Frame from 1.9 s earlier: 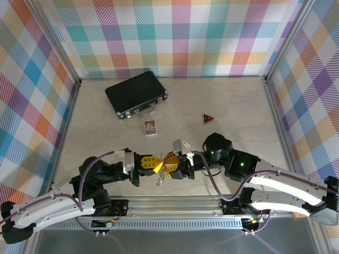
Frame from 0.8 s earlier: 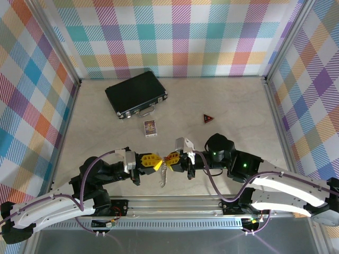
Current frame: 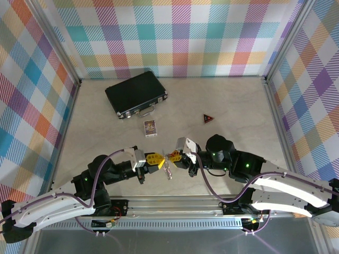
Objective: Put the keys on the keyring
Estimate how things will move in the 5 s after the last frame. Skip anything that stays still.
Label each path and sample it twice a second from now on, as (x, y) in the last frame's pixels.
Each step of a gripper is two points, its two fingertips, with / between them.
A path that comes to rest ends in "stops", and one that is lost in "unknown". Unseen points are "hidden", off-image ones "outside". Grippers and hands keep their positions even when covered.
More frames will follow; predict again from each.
metal keyring plate with small rings: (166, 164) (164, 162) (171, 147) (175, 135) (168, 136) (170, 141) (171, 146) (172, 152) stops
key with red tag: (170, 156) (169, 152) hidden hidden hidden hidden hidden hidden hidden (173, 177) (173, 177)
robot's left gripper: (164, 158)/(164, 159) (164, 155)/(164, 155) (154, 143)/(164, 160) (141, 138)/(158, 151) (137, 138)/(155, 151) (137, 138)/(156, 151) (138, 139)/(156, 151) (138, 140)/(156, 152) (138, 142)/(156, 154) (141, 142)/(158, 154) (141, 142)/(159, 153)
robot's right gripper: (170, 157)/(170, 157) (170, 154)/(170, 154) (172, 144)/(172, 144) (175, 132)/(175, 132) (168, 131)/(168, 131) (167, 144)/(167, 144) (173, 159)/(173, 159) (171, 170)/(171, 170) (173, 176)/(173, 176) (173, 179)/(176, 179) (177, 171)/(183, 168)

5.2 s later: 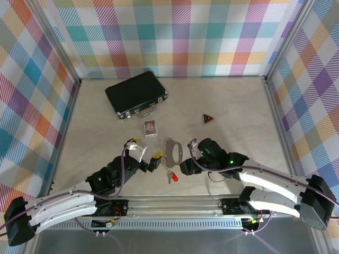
robot's left gripper: (141, 140)/(159, 151) (131, 133)/(150, 139) (119, 130)/(139, 132) (106, 132)/(127, 132) (102, 138)/(122, 137) (100, 138)/(120, 136) (99, 136)/(119, 134) (102, 133)/(121, 130) (102, 130)/(121, 127) (104, 127)/(122, 124) (104, 126)/(122, 123)
robot's right gripper: (181, 167)/(189, 163) (197, 144)/(215, 139) (219, 132)/(240, 132) (229, 134)/(250, 136) (230, 140)/(251, 142) (230, 136)/(250, 138) (228, 130)/(248, 132) (228, 125)/(247, 127) (226, 122)/(245, 123) (230, 115)/(248, 117) (228, 118)/(246, 120)

